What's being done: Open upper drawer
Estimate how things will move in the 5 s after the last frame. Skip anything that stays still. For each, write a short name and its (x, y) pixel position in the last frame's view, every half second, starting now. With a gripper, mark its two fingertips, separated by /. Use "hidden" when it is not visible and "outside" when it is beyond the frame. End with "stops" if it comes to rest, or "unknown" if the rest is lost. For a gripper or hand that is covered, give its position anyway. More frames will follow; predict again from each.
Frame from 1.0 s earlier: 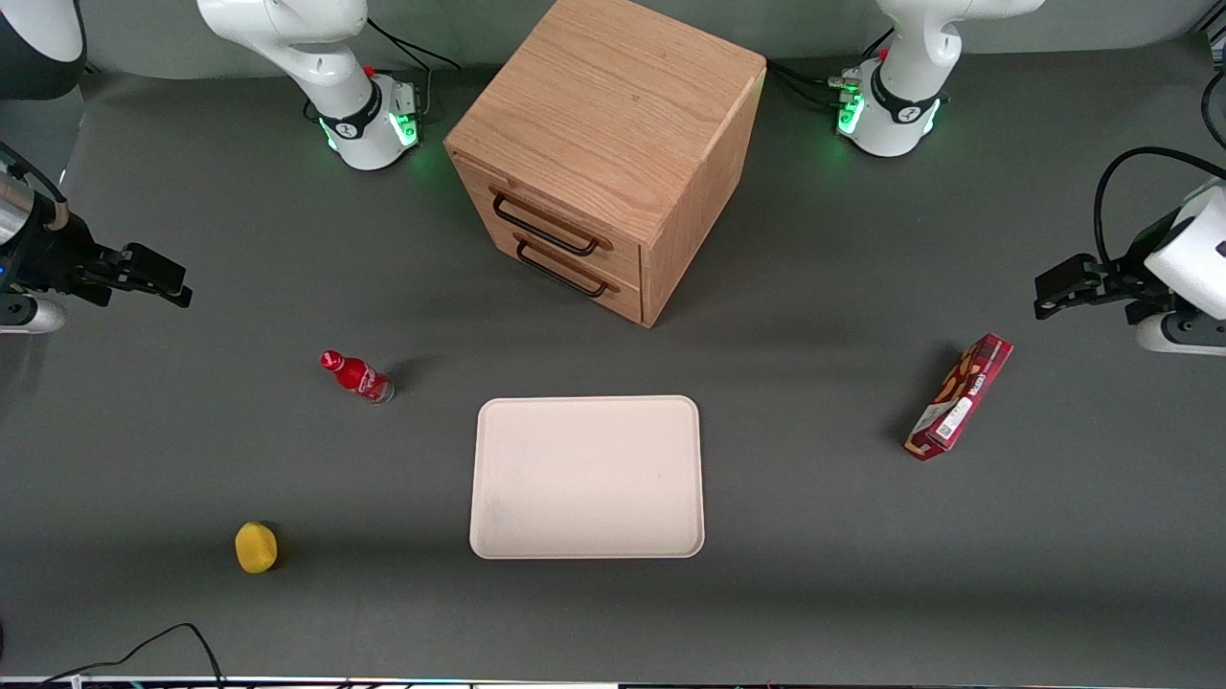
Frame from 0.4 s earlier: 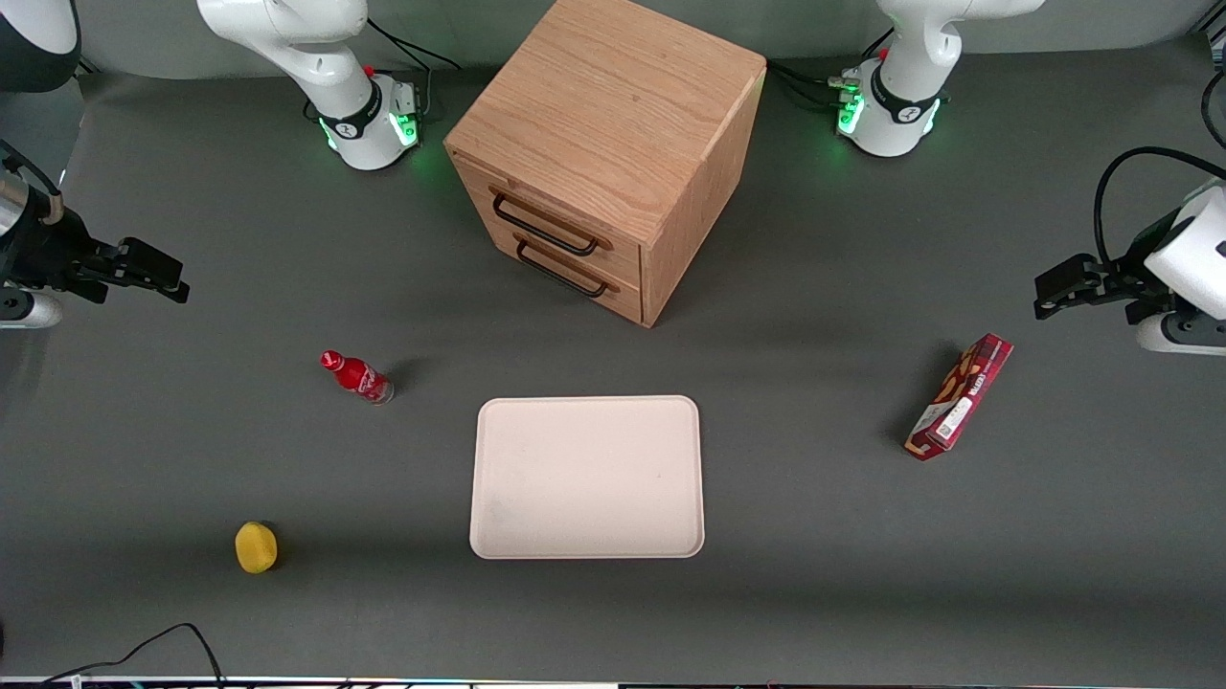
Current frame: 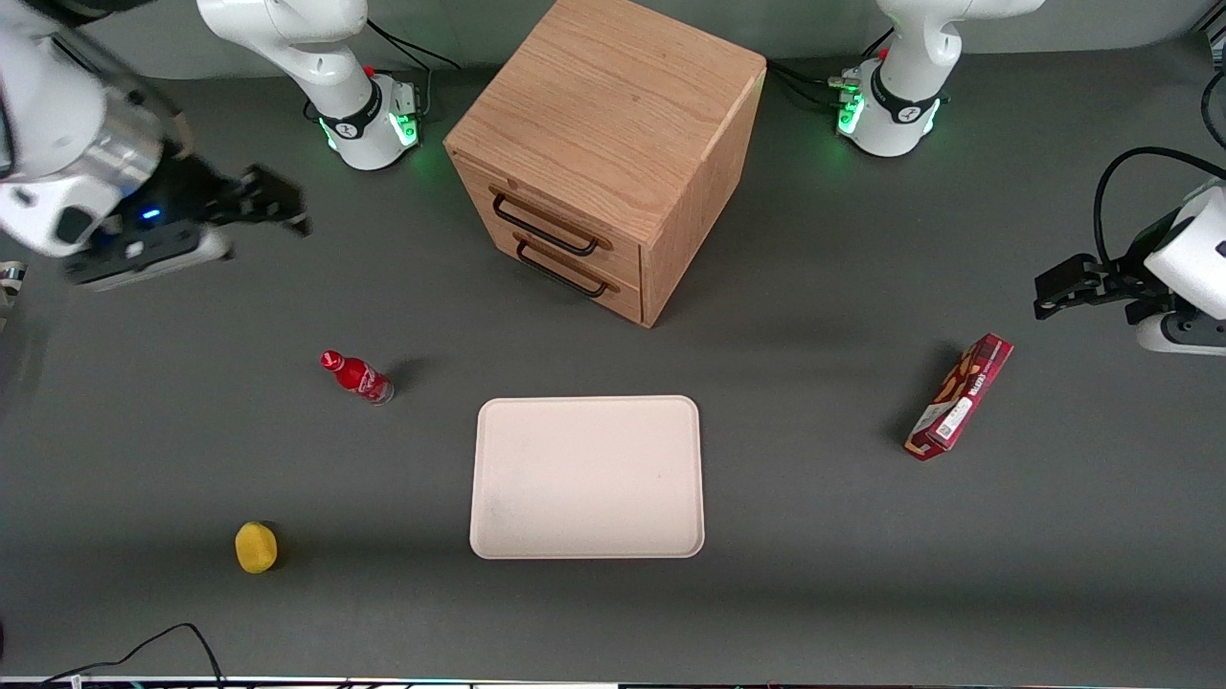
wooden upper drawer with black handle: (584, 163) (584, 163) (584, 163) (584, 163) (584, 163) (583, 164) (561, 197) (541, 228) (521, 259) (504, 285) (504, 285)
gripper: (227, 254)/(299, 233) (380, 224)/(432, 170) (455, 267)/(487, 209) (497, 275)/(527, 224) (514, 276)/(544, 227) (513, 283)/(543, 235) (489, 325)/(522, 278) (456, 369)/(489, 321) (427, 403)/(458, 354) (408, 415)/(440, 363) (354, 393)/(398, 337)

